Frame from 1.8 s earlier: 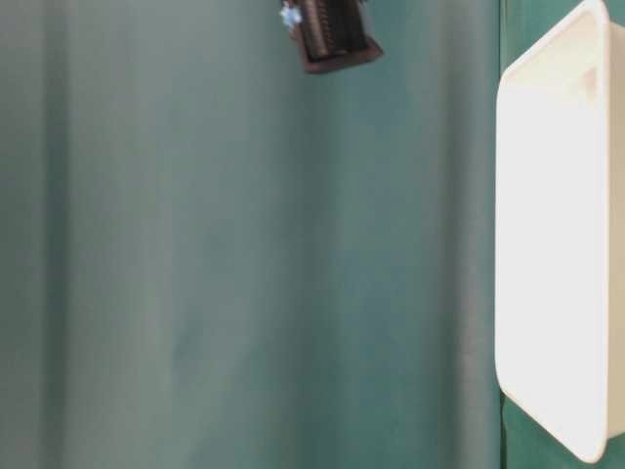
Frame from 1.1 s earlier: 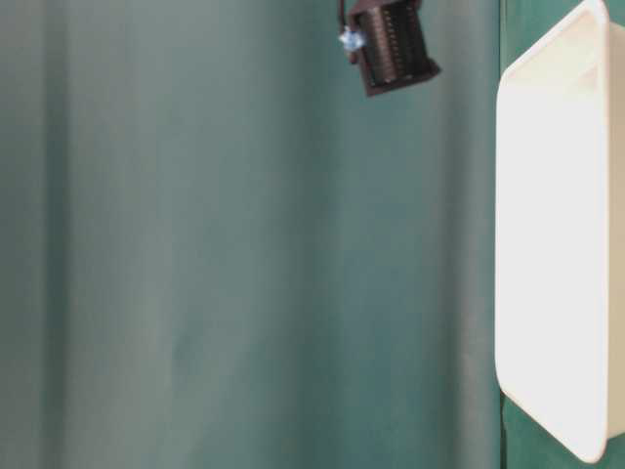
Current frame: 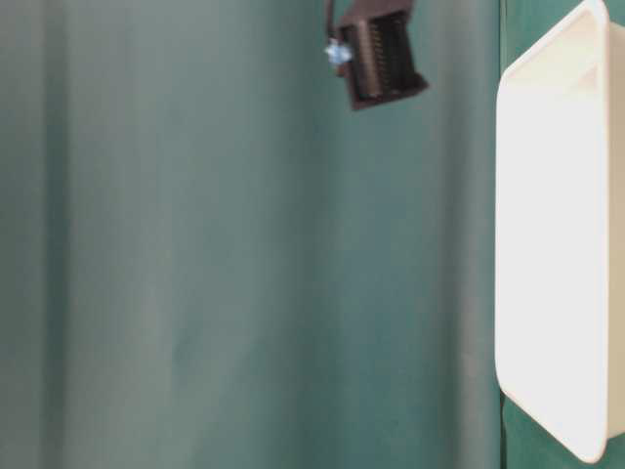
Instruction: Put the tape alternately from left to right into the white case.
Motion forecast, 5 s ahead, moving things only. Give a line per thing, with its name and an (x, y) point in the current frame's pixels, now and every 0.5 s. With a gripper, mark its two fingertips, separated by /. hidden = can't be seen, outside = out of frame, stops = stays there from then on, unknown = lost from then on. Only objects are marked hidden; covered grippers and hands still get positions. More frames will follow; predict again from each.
white tape roll: hidden hidden hidden (505, 110) (508, 128) (519, 138) (546, 138) (562, 139) stops
right gripper: outside outside outside (500, 108)/(488, 113) (504, 124)/(492, 128) (515, 134)/(504, 138) (525, 136)/(513, 140) (510, 136)/(499, 140) (485, 145)/(469, 144) (502, 132)/(470, 137) (528, 116)/(485, 127)

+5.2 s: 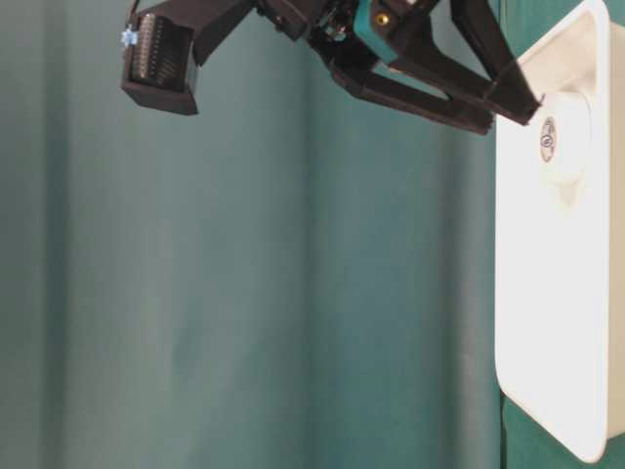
teal tape roll: hidden hidden hidden hidden hidden hidden hidden hidden hidden (623, 357) (600, 356)
right gripper: (533, 114)/(489, 126) (546, 113)/(499, 125) (550, 110)/(502, 123) (586, 77)/(534, 96) (610, 65)/(556, 93) (619, 56)/(565, 86) (623, 47)/(574, 76) (623, 45)/(576, 74) (623, 46)/(575, 75) (622, 53)/(567, 83) (619, 57)/(563, 87)
left gripper: outside outside outside (623, 389)/(623, 423) (623, 379)/(623, 413) (623, 369)/(623, 405) (623, 367)/(623, 401) (623, 374)/(623, 393) (623, 378)/(623, 393) (623, 385)/(623, 407) (598, 382)/(596, 407)

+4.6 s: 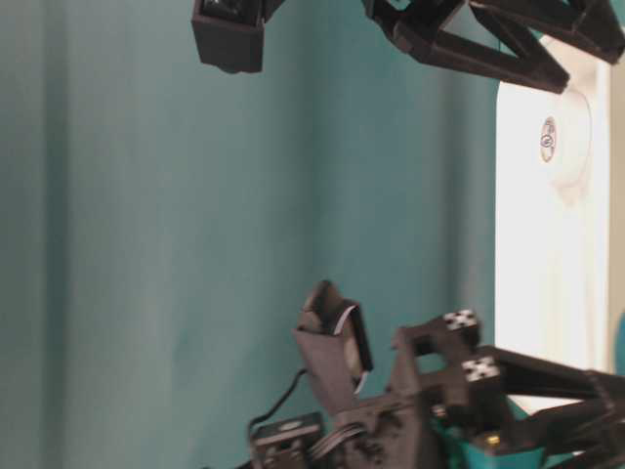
teal tape roll: (623, 357) (594, 356) (563, 355) (533, 354) (568, 350) (595, 347) stops
right gripper: (621, 55)/(565, 85) (618, 58)/(563, 87) (615, 61)/(560, 90) (612, 64)/(558, 92) (612, 64)/(558, 92) (612, 64)/(558, 92) (613, 64)/(558, 92) (613, 64)/(559, 92) (592, 55)/(542, 89) (562, 43)/(518, 85) (594, 46)/(573, 82)
left gripper: (623, 386)/(623, 410) (591, 380)/(589, 406) (557, 375)/(552, 402) (523, 369)/(516, 398) (537, 361)/(527, 396) (548, 353)/(535, 395) (526, 358)/(516, 399) (517, 377)/(505, 407) (495, 395)/(496, 416) (457, 407)/(483, 425) (467, 413)/(494, 435)

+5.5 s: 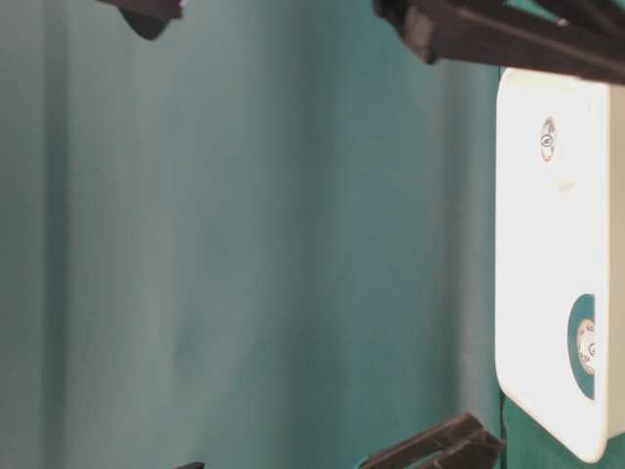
yellow tape roll: hidden hidden hidden hidden hidden hidden hidden hidden (605, 216) (531, 221) (552, 223)
right gripper: (623, 49)/(623, 80) (623, 117)/(623, 145) (623, 173)/(623, 195) (623, 184)/(623, 204) (623, 195)/(623, 214) (623, 195)/(623, 212) (623, 195)/(623, 210) (623, 195)/(623, 213) (600, 212)/(588, 222) (519, 224)/(503, 223) (543, 225)/(527, 224)
left gripper: (477, 419)/(504, 446) (512, 416)/(546, 448) (515, 414)/(549, 447) (515, 414)/(549, 447) (516, 416)/(551, 448) (519, 419)/(555, 451) (523, 422)/(560, 455) (527, 425)/(565, 459) (533, 432)/(572, 467) (538, 435)/(577, 467) (539, 436)/(578, 467)

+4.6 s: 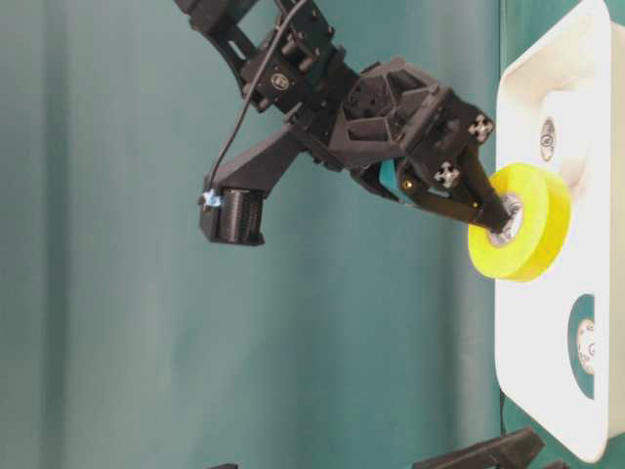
yellow tape roll: (520, 222) (559, 224) (570, 224) (582, 224) (594, 225) stops
right gripper: (506, 224)/(491, 223) (550, 225)/(534, 224) (554, 229)/(531, 224) (559, 234)/(528, 224) (563, 238)/(524, 225) (584, 201)/(558, 199) (605, 164)/(592, 174) (623, 127)/(623, 149) stops
left gripper: (539, 436)/(578, 467) (539, 436)/(578, 467) (539, 436)/(578, 467) (539, 436)/(578, 467) (539, 436)/(578, 467) (548, 444)/(586, 467) (556, 451)/(593, 467) (564, 459)/(601, 467) outside outside outside

